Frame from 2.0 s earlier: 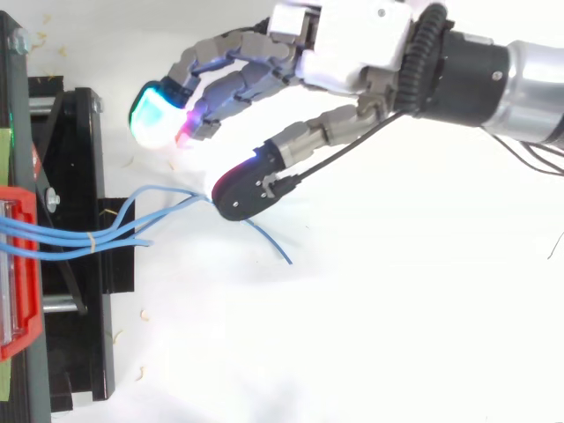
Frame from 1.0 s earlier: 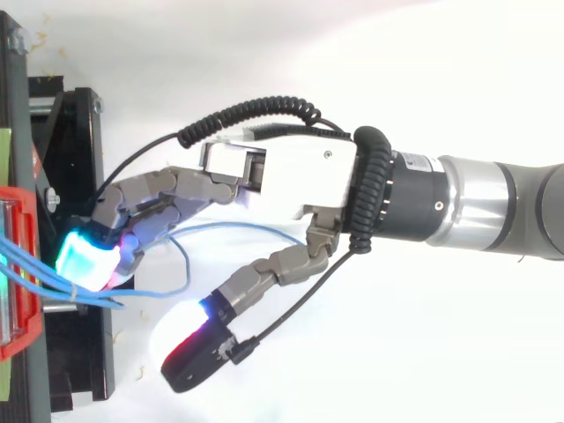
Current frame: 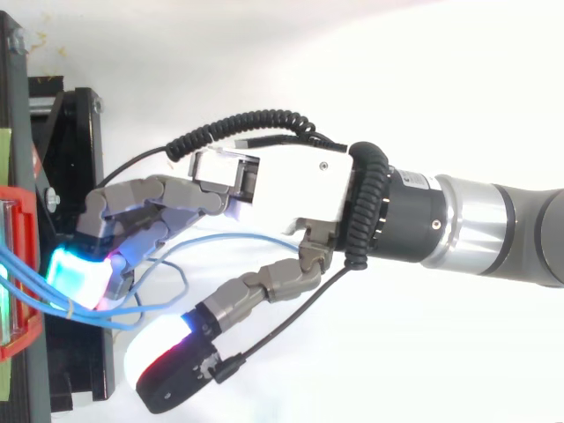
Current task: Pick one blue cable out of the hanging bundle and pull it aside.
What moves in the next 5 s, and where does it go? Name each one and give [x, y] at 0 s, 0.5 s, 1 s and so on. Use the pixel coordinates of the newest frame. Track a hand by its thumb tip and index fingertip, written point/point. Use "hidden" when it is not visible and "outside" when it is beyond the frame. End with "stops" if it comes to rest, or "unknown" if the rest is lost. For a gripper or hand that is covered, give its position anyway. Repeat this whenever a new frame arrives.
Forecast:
blue cable: [143, 280] [145, 291] [144, 307] [140, 325] [136, 342] [132, 352] [132, 352] [132, 338] [130, 328] [128, 317] [128, 314]
blue cable: [107, 307] [107, 307] [105, 316] [101, 330] [99, 342] [99, 351] [101, 351] [101, 342] [101, 335] [106, 324] [106, 321]
blue cable: [70, 314] [69, 314] [68, 324] [66, 338] [64, 344] [66, 347] [67, 348] [67, 339] [64, 335] [70, 315] [70, 315]
robot hand: [137, 388]/[73, 303] [133, 379]/[79, 309] [122, 384]/[75, 323] [111, 397]/[69, 340] [123, 409]/[81, 357] [134, 416]/[94, 379] [135, 415]/[100, 385] [123, 389]/[97, 373] [112, 375]/[93, 360] [134, 372]/[120, 337] [127, 351]/[120, 330]

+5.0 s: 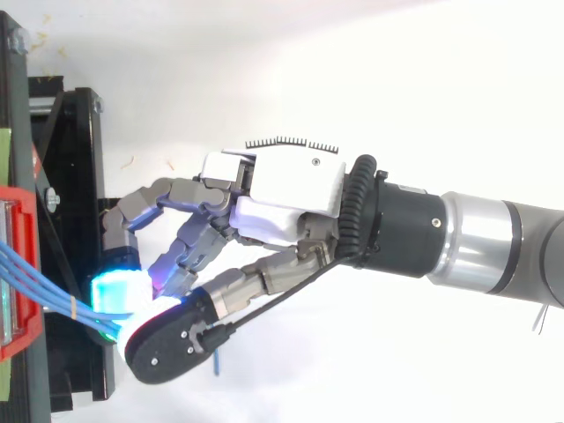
blue cable: [128, 314] [123, 307] [122, 304] [122, 306] [124, 300] [124, 292] [120, 292] [123, 289] [127, 279] [132, 268] [137, 256]
blue cable: [106, 321] [104, 310] [107, 309] [107, 312] [107, 306] [106, 298] [104, 299] [106, 296] [108, 288] [110, 279] [113, 270]
blue cable: [70, 315] [67, 307] [72, 303] [72, 307] [71, 305] [67, 303] [66, 306] [68, 303] [69, 305] [70, 308] [70, 311]
robot hand: [127, 351]/[120, 330] [115, 328]/[113, 315] [130, 340]/[123, 301] [134, 338]/[124, 301] [143, 318]/[133, 299] [146, 290]/[130, 301] [130, 294]/[108, 309] [130, 302]/[115, 305] [137, 307]/[126, 300] [147, 311]/[139, 294] [157, 315]/[152, 289]

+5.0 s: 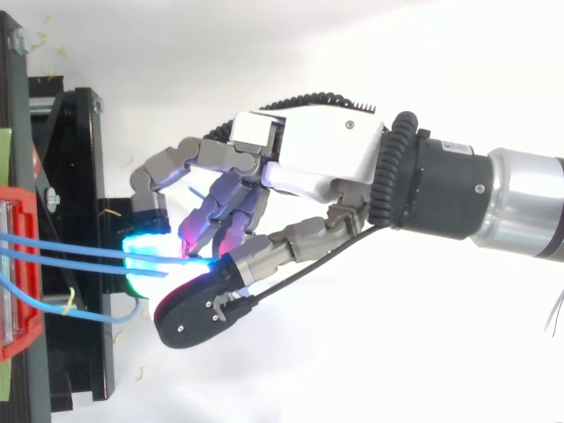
robot hand: [157, 315]/[152, 289] [156, 313]/[152, 288] [159, 313]/[149, 285] [158, 312]/[145, 281] [152, 298]/[143, 278] [151, 286]/[147, 276] [160, 289]/[153, 272] [166, 294]/[151, 271] stops

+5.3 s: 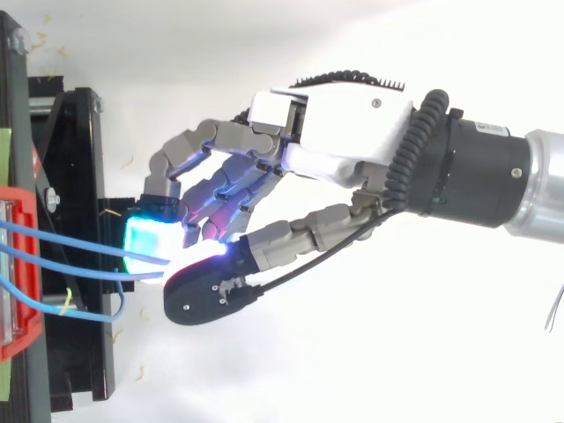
blue cable: [141, 256] [141, 254] [141, 263] [141, 262] [141, 263] [141, 264] [145, 270] [148, 276] [152, 280] [154, 290] [154, 302]
robot hand: [166, 294]/[152, 275] [165, 290]/[153, 272] [175, 298]/[152, 269] [169, 292]/[162, 268] [171, 301]/[167, 274] [167, 301]/[167, 278] [179, 306]/[174, 283] [191, 311]/[181, 289] [205, 315]/[192, 295] [208, 329]/[196, 308] [203, 342]/[188, 319]

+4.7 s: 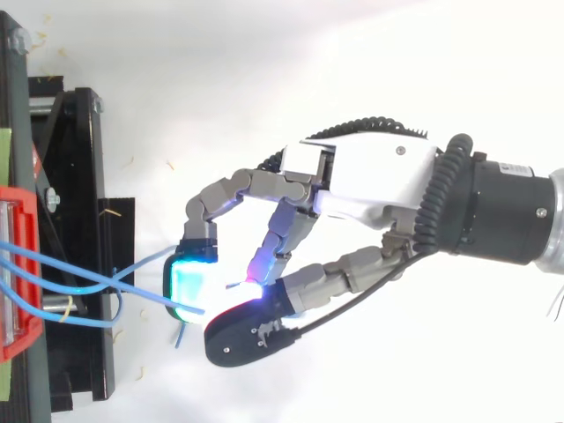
blue cable: [154, 296] [154, 304] [154, 304] [154, 302] [154, 300] [159, 283] [163, 277] [163, 275] [172, 242] [167, 250] [166, 270]
robot hand: [206, 337]/[194, 315] [201, 343]/[186, 321] [200, 341]/[187, 320] [200, 335]/[189, 319] [199, 333]/[197, 322] [201, 326]/[217, 321] [203, 332]/[227, 323] [201, 291]/[222, 289] [202, 183]/[222, 213] [199, 218]/[222, 231] [201, 263]/[219, 263]

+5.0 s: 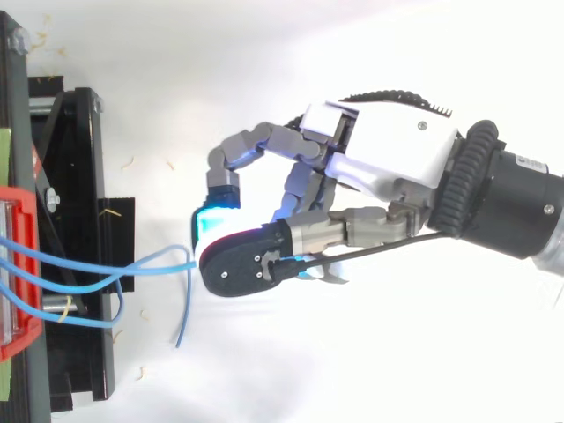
blue cable: [166, 270] [166, 277] [166, 285] [166, 289] [166, 292] [166, 294] [166, 291] [166, 278] [165, 274] [162, 271] [159, 269]
robot hand: [201, 263]/[219, 263] [188, 279]/[203, 266] [191, 310]/[202, 280] [196, 325]/[203, 290] [193, 333]/[203, 304] [187, 339]/[204, 317] [185, 332]/[206, 309] [181, 305]/[210, 295] [177, 292]/[210, 284] [166, 288]/[201, 279] [155, 284]/[192, 274]

